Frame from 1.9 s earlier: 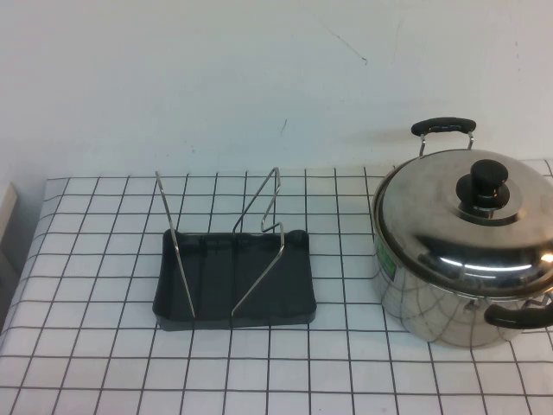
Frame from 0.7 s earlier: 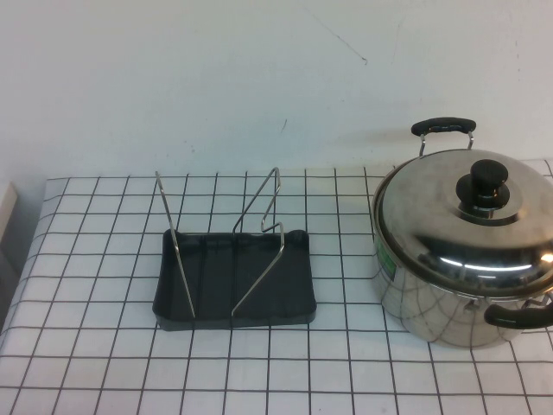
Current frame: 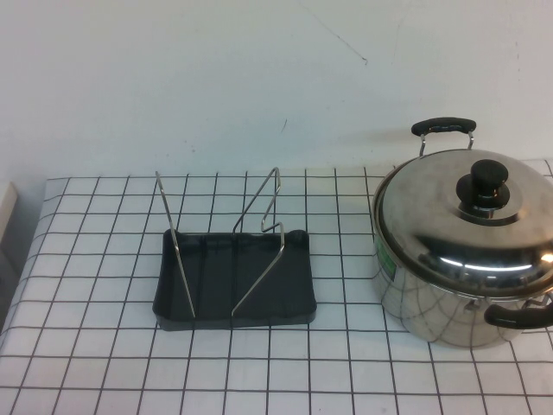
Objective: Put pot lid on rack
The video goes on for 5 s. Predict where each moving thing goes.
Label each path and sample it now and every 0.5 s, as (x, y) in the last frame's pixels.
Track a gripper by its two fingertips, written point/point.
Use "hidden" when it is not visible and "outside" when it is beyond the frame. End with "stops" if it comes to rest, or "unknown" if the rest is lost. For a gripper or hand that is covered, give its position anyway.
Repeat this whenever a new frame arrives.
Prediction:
steel pot lid with black knob: (473, 216) (473, 216) (473, 216) (473, 216) (473, 216) (473, 216) (473, 216) (476, 203) (478, 190) (483, 177) (497, 161)
robot's right gripper: outside outside outside outside outside outside (485, 193)/(543, 175) (463, 177)/(516, 165) (459, 167)/(486, 159) (489, 107)/(520, 96) outside

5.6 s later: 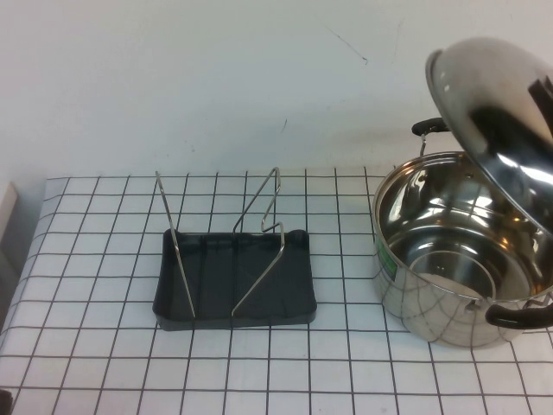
steel pot lid with black knob: (513, 142) (468, 166) (422, 190) (408, 200) (409, 199) (411, 189) (398, 179) (395, 176) (385, 170) (352, 161) (303, 157)
robot's left gripper: outside (20, 393)/(20, 393) (112, 356)/(115, 356) (146, 214)/(163, 206) (228, 167)/(244, 144) (346, 151)/(373, 131) (375, 144)/(388, 133) (378, 144)/(387, 135) (379, 144)/(388, 135) (389, 117)/(392, 114) (366, 144)/(370, 144)
robot's right gripper: outside (550, 28)/outside (442, 92)/(449, 101) (421, 119)/(430, 123) (419, 121)/(431, 121) (426, 112)/(438, 113) (424, 114)/(437, 115) (425, 114)/(437, 114) (425, 114)/(437, 114) (419, 114)/(440, 114) (427, 102)/(449, 100)

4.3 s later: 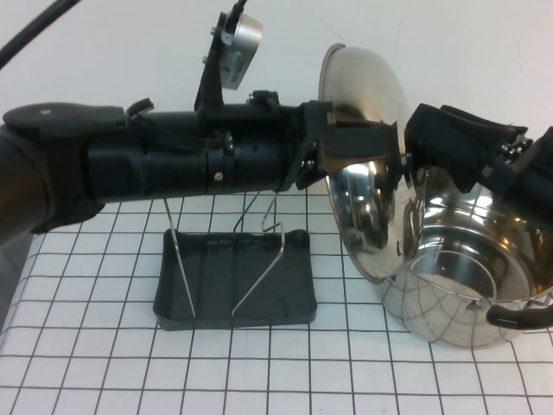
steel pot lid with black knob: (372, 163) (323, 159) (274, 154) (258, 167) (242, 181) (241, 189) (240, 205) (238, 215) stops
robot's left gripper: (384, 141)/(388, 138) (387, 115)/(390, 113) (300, 166)/(305, 167) (267, 189)/(272, 190) (272, 197)/(277, 198) (274, 210)/(279, 212) (271, 209)/(283, 212) (252, 185)/(290, 196) (210, 141)/(239, 153) (71, 222)/(71, 222) outside
robot's right gripper: (419, 117)/(439, 117) (422, 110)/(442, 111) (432, 113)/(459, 89) (451, 162)/(485, 97) (456, 183)/(495, 115) (457, 183)/(497, 116) (457, 182)/(498, 116) (458, 182)/(498, 117) (472, 178)/(516, 108) outside outside

